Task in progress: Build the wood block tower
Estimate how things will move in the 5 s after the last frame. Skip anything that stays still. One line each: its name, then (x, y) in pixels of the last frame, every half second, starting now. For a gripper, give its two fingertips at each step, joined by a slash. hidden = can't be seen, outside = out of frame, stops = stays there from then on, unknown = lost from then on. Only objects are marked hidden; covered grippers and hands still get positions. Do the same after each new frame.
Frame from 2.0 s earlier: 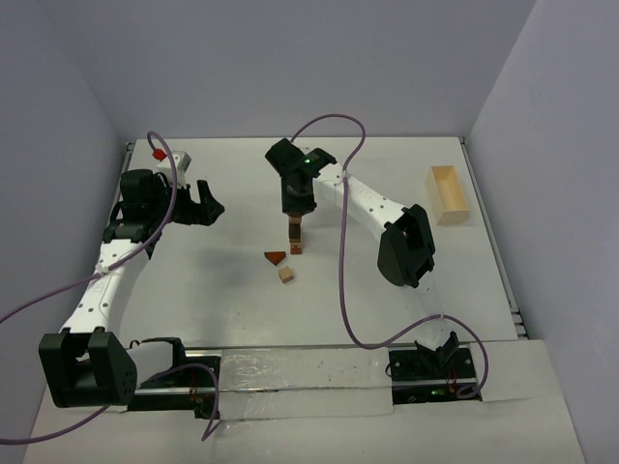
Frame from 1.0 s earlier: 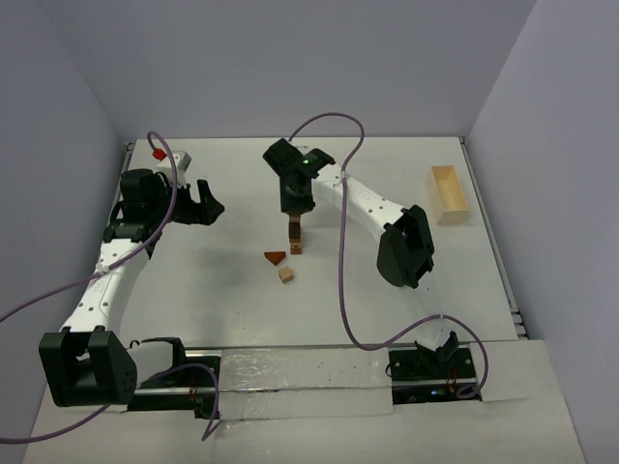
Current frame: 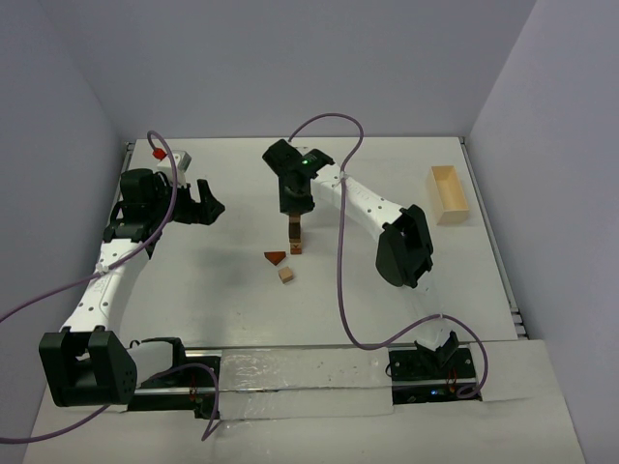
robot's left gripper: (196, 202)/(223, 206) (197, 202)/(224, 207) (216, 220)/(237, 238) (264, 275)/(274, 291) (278, 268)/(288, 282) (283, 268)/(292, 280) (288, 266)/(291, 270) (280, 259)/(293, 275) (287, 272)/(298, 285) (290, 272)/(303, 283) (293, 271)/(301, 277)
robot's right gripper: (289, 213)/(301, 212) (276, 217)/(308, 214) (282, 205)/(317, 199) (364, 164)/(401, 169) (370, 167)/(407, 172) stops

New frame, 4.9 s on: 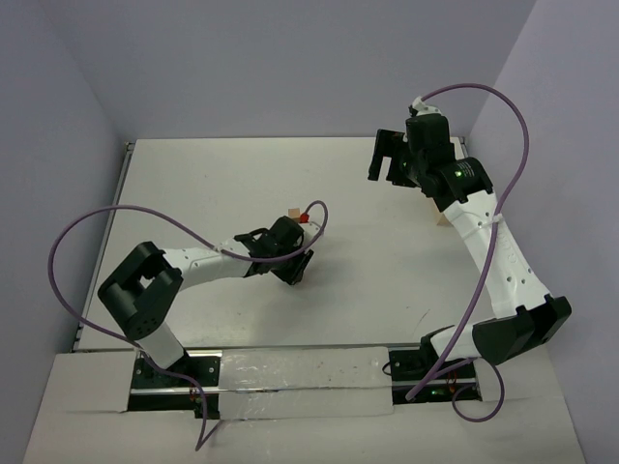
light wood cube: (297, 276) (294, 260) hidden hidden (292, 230) (292, 228) stops
robot's left gripper: (293, 272)/(301, 278) (288, 257)/(297, 262) (290, 223)/(302, 225) (288, 230)/(299, 232) (285, 228)/(296, 228) (287, 226)/(298, 226) (287, 225)/(298, 225) (289, 223)/(300, 224) (289, 223)/(300, 224) (288, 223)/(299, 224) (281, 224)/(310, 225)

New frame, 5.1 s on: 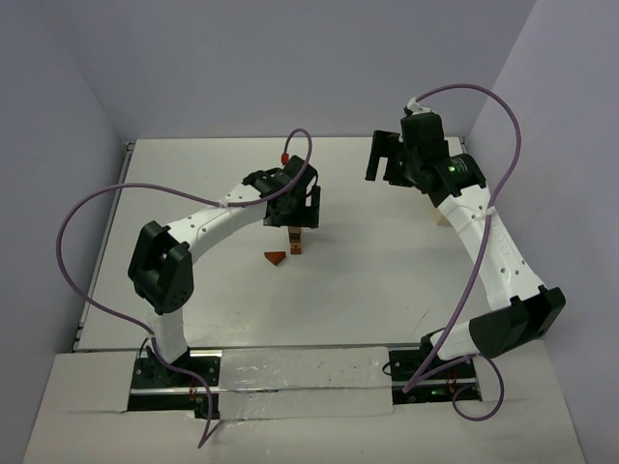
red-brown triangular block: (275, 257) (275, 257) (275, 257) (275, 257) (276, 258) (276, 258) (277, 257) hidden (278, 258) (280, 262) (289, 227)
robot's left gripper: (281, 224)/(312, 226) (270, 207)/(297, 222) (255, 270)/(263, 300) (267, 251)/(268, 279) (275, 239)/(273, 263) (272, 243)/(271, 263) (272, 250)/(271, 269) (275, 254)/(273, 272) (276, 255)/(275, 269) (278, 258)/(277, 267) (291, 235)/(296, 244)
robot's right gripper: (370, 171)/(405, 176) (361, 176)/(396, 177) (359, 177)/(393, 177) (357, 179)/(391, 177) (356, 180)/(389, 179) (355, 181)/(389, 180) (355, 182)/(389, 180) (356, 182)/(389, 180) (356, 182)/(389, 180) (356, 186)/(389, 184) (366, 181)/(400, 177)

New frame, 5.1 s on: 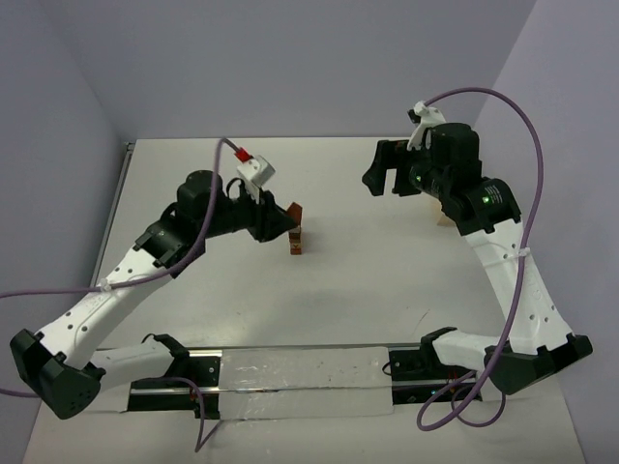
red-brown triangular block: (292, 214) (275, 187) (258, 160) (256, 160) (258, 160) hidden hidden hidden hidden hidden hidden
robot's left gripper: (290, 214)/(297, 221) (281, 175)/(290, 177) (257, 159)/(264, 153) (256, 158)/(259, 149) (259, 159)/(261, 149) (262, 160)/(263, 150) (261, 160)/(262, 149) (262, 162)/(263, 151) (240, 182)/(245, 150) (185, 150)/(208, 129) (186, 172)/(212, 155)
robot's right gripper: (365, 176)/(398, 173) (349, 146)/(373, 148) (307, 161)/(328, 161) (270, 160)/(293, 156) (254, 169)/(278, 163) (257, 162)/(281, 157) (253, 164)/(275, 159) (257, 163)/(270, 160) (283, 159)/(296, 156) (367, 194)/(378, 194) (354, 214)/(364, 214)

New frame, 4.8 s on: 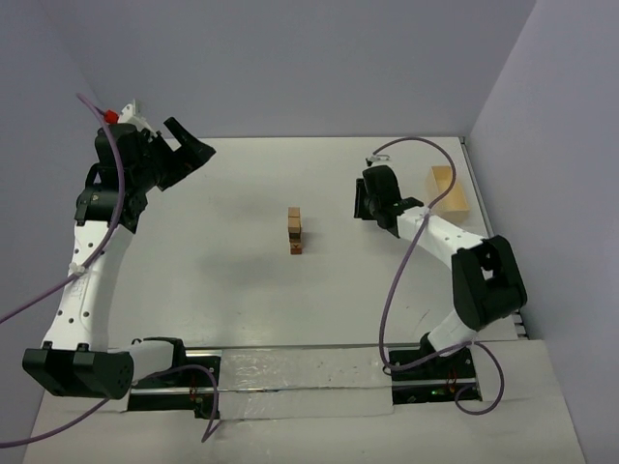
red-brown triangular block: hidden hidden hidden (360, 231) (359, 230) (359, 229) (358, 227) (355, 224) (341, 190) (305, 206) (295, 216)
robot's left gripper: (186, 167)/(212, 149) (187, 177)/(213, 160) (192, 183)/(216, 166) (194, 185)/(217, 168) (196, 190)/(219, 173) (197, 193)/(220, 175) (200, 193)/(221, 174) (199, 195)/(220, 176) (181, 199)/(206, 181) (174, 204)/(201, 186) (173, 207)/(200, 188)
robot's right gripper: (358, 208)/(368, 208) (354, 216)/(364, 216) (354, 226)/(364, 226) (351, 229)/(369, 230) (352, 229)/(369, 230) (354, 230)/(368, 231) (354, 225)/(365, 225) (352, 225)/(363, 225) (339, 187)/(350, 188) (299, 203)/(312, 204) (290, 215)/(302, 215)

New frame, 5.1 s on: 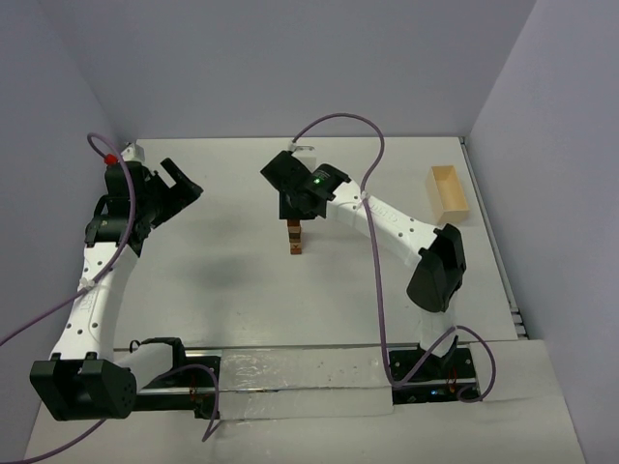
robot's left gripper: (173, 207)/(200, 188) (174, 207)/(201, 189) (176, 207)/(202, 189) (177, 208)/(203, 189) (178, 208)/(203, 189) (178, 208)/(204, 189) (179, 208)/(204, 189) (180, 209)/(205, 190) (182, 210)/(206, 191) (184, 203)/(211, 190) (171, 205)/(203, 204)
robot's right gripper: (289, 213)/(301, 213) (292, 213)/(304, 213) (291, 215)/(303, 215) (291, 214)/(303, 214) (291, 213)/(303, 213) (290, 212)/(302, 212) (290, 212)/(301, 212) (290, 214)/(301, 214) (278, 214)/(311, 214) (272, 209)/(307, 204) (385, 183)/(420, 188)

